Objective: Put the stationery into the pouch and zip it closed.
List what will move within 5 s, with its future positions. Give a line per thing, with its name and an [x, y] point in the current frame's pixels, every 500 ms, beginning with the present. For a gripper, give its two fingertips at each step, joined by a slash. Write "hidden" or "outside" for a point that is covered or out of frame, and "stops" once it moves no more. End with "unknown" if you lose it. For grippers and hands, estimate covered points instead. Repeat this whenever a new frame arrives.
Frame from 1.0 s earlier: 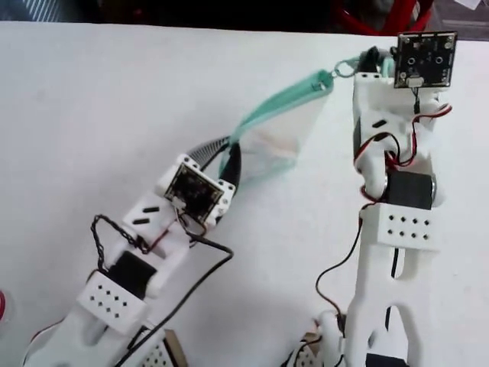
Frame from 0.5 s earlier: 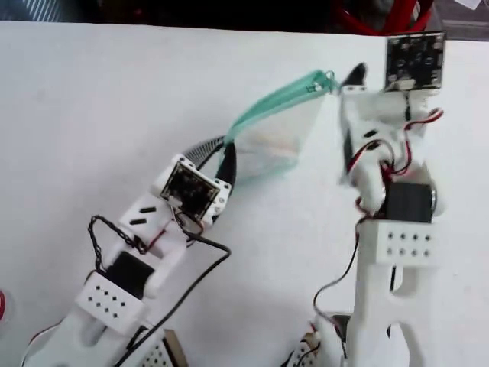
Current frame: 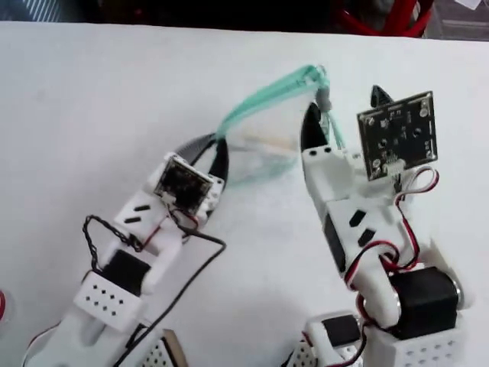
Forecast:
clear pouch with teal trim: [264, 131] [127, 125] [166, 146] [192, 177] [206, 208] stops
orange pencil: [267, 140] [138, 122] hidden hidden hidden [205, 177] stops
white pen: [264, 146] [138, 130] hidden hidden hidden [202, 186] stops
dark brown pencil: [261, 152] [138, 138] hidden hidden hidden [199, 198] stops
green and white glue stick: [273, 161] [160, 160] hidden hidden hidden [168, 204] stops
left gripper: [215, 134]/[222, 138] [89, 99]/[97, 99] [186, 126]/[192, 128] [244, 140]/[257, 147] [242, 135]/[265, 145] [104, 89]/[119, 89] [15, 179]/[25, 178] outside [59, 230]/[64, 231] [89, 186]/[94, 186] [112, 179]/[117, 179]
right gripper: [313, 102]/[375, 85] [346, 161]/[391, 159] [340, 171]/[380, 171] [337, 176]/[376, 176] [335, 175]/[374, 175] [328, 172]/[363, 169] [376, 202]/[393, 199] [393, 276]/[407, 273] [392, 280]/[406, 277] [360, 197]/[371, 195] [302, 188]/[311, 186]

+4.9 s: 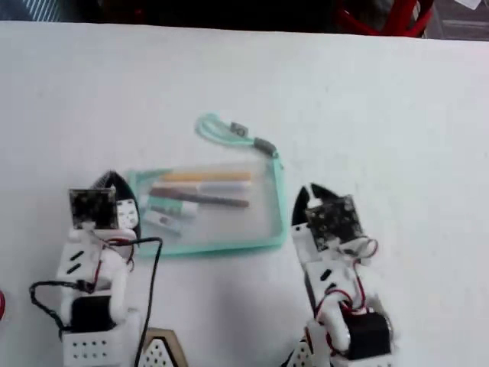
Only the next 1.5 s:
left gripper: [109, 171]/[114, 171] [125, 211]/[131, 212] [130, 231]/[136, 231] [134, 246]/[141, 247]
right gripper: [304, 186]/[313, 183] [293, 198]/[303, 195] [304, 228]/[314, 225] [312, 252]/[322, 248]

